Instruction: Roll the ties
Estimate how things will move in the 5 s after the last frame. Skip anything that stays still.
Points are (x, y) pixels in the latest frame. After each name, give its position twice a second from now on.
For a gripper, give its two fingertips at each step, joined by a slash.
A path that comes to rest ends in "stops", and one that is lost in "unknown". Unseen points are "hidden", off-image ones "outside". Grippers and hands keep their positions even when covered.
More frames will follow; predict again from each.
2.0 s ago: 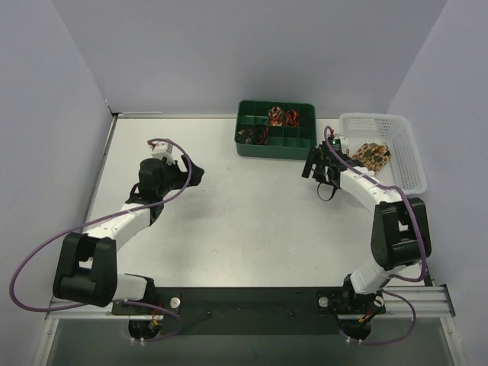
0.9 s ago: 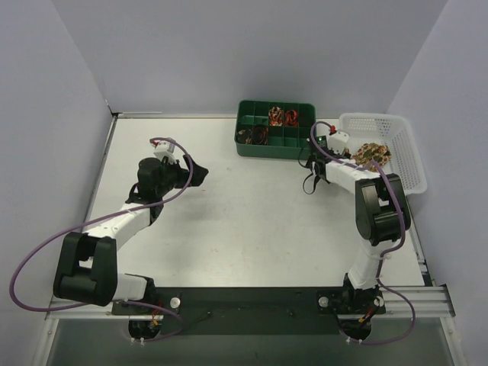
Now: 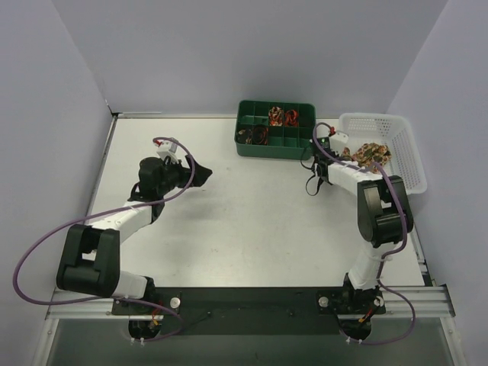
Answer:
patterned orange and green tie: (369, 156) (363, 158) (356, 160) (347, 164) (344, 163) (343, 163) (344, 163) (345, 164) (345, 165) (343, 163) (340, 153)
left gripper: (203, 185)/(212, 172) (209, 184)/(219, 172) (215, 182)/(228, 172) (259, 174)/(270, 169) (282, 184)/(293, 178) (289, 184)/(296, 179) (292, 181)/(297, 177) (293, 179)/(300, 173) (294, 179)/(299, 175) (288, 175)/(291, 171) (278, 146)/(281, 143)
right gripper: (313, 165)/(318, 169) (300, 169)/(307, 174) (283, 173)/(294, 181) (305, 165)/(316, 175) (318, 164)/(331, 176) (325, 166)/(337, 178) (323, 167)/(334, 179) (314, 169)/(327, 179) (311, 168)/(324, 178) (311, 166)/(324, 176) (313, 172)/(325, 180)

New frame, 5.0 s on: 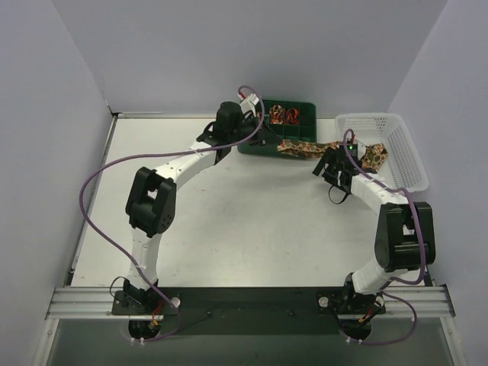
patterned orange and green tie: (340, 153) (323, 154) (278, 150) (237, 173) (225, 181) (224, 181) (231, 183) (258, 194) (264, 197) stops
left gripper: (278, 143)/(280, 140) (247, 140)/(249, 137) (190, 136)/(192, 132) (161, 166)/(163, 162) (154, 182)/(157, 179) (153, 181)/(156, 177) (153, 175)/(156, 171) (162, 172)/(164, 168) (166, 174)/(168, 170) (165, 175)/(167, 171) (164, 178)/(166, 174)
right gripper: (313, 173)/(325, 180) (317, 169)/(329, 175) (320, 169)/(331, 175) (320, 168)/(331, 174) (307, 167)/(317, 172) (285, 172)/(291, 173) (295, 180)/(301, 182) (327, 204)/(333, 205) (322, 192)/(329, 193) (254, 176)/(259, 175) (237, 187)/(242, 185)

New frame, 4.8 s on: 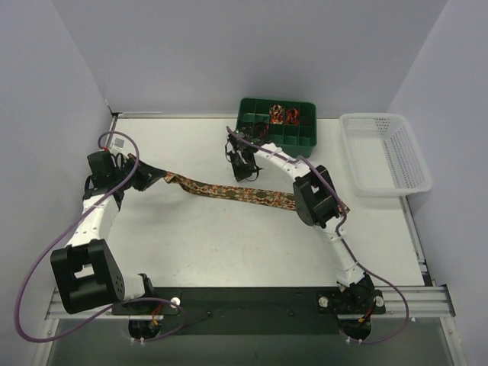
patterned orange and green tie: (264, 197) (260, 204) (256, 209) (255, 210) (255, 210) (255, 210) (257, 210) (261, 210) (265, 210) stops
left gripper: (165, 175)/(167, 172) (163, 182)/(165, 178) (159, 187)/(162, 183) (147, 198)/(156, 188) (149, 210)/(156, 200) (150, 210)/(156, 203) (152, 208)/(156, 202) (155, 206)/(158, 202) (161, 203)/(163, 198) (166, 198)/(168, 193) (168, 198)/(170, 193)
right gripper: (238, 181)/(243, 180) (235, 193)/(240, 191) (234, 204)/(238, 201) (230, 202)/(241, 197) (222, 191)/(239, 186) (217, 183)/(237, 180) (210, 183)/(223, 181) (199, 189)/(206, 187) (185, 200)/(190, 199) (179, 207)/(184, 206) (177, 212)/(181, 210)

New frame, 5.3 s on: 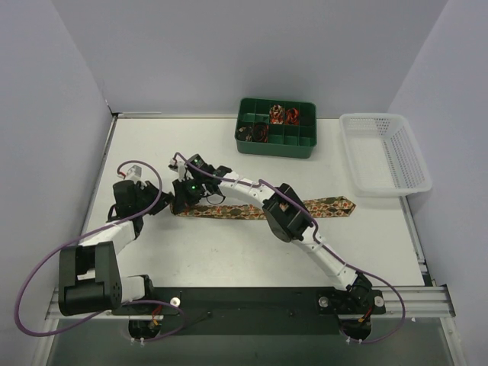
left gripper: (170, 200)/(172, 194) (170, 199)/(172, 194) (174, 204)/(176, 198) (179, 208)/(181, 201) (186, 211)/(191, 202) (188, 213)/(197, 200) (184, 211)/(195, 196) (174, 212)/(186, 197) (170, 215)/(182, 202) (174, 215)/(183, 203) (179, 215)/(184, 208)
right gripper: (175, 213)/(180, 211) (175, 213)/(180, 210) (180, 211)/(184, 209) (193, 199)/(197, 198) (199, 197)/(204, 196) (198, 197)/(203, 196) (195, 200)/(199, 198) (193, 207)/(197, 206) (196, 212)/(200, 210) stops

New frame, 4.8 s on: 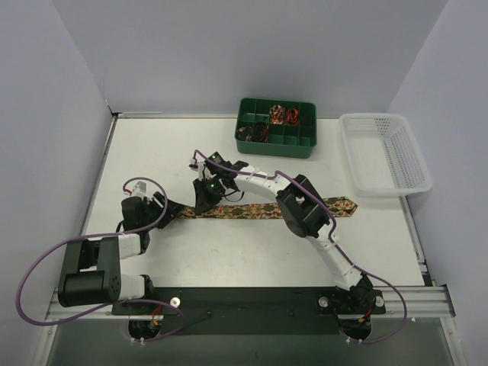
left gripper: (177, 214)/(183, 206) (181, 216)/(185, 210) (184, 213)/(186, 207) (186, 209)/(188, 202) (186, 208)/(188, 200) (186, 206)/(187, 199) (183, 207)/(185, 200) (186, 208)/(188, 201) (195, 209)/(198, 202) (201, 210)/(204, 202) (201, 210)/(206, 201)
right gripper: (196, 214)/(201, 212) (195, 213)/(200, 212) (194, 212)/(199, 211) (193, 211)/(197, 210) (193, 210)/(197, 208) (198, 210)/(202, 207) (209, 201)/(214, 200) (216, 198)/(221, 197) (220, 197)/(225, 195) (223, 195)/(227, 194) (220, 191)/(225, 190)

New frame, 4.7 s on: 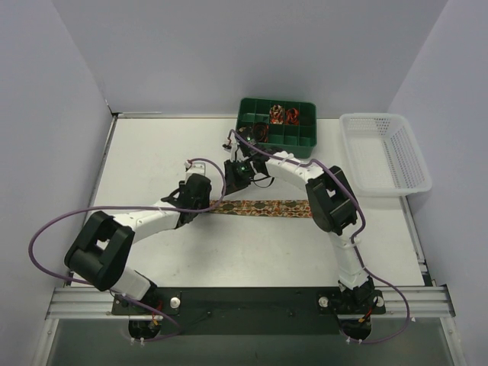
left gripper: (202, 210)/(205, 202) (201, 210)/(206, 200) (194, 209)/(202, 198) (179, 207)/(186, 196) (185, 209)/(192, 199) (187, 207)/(194, 197) stops
right gripper: (223, 195)/(228, 194) (217, 188)/(222, 186) (208, 189)/(213, 187) (196, 205)/(201, 203) (199, 206)/(203, 204) (202, 197)/(207, 195) (205, 193)/(210, 192) (205, 197)/(210, 196) (209, 189)/(213, 188) (204, 194)/(208, 192) (204, 199)/(209, 197)

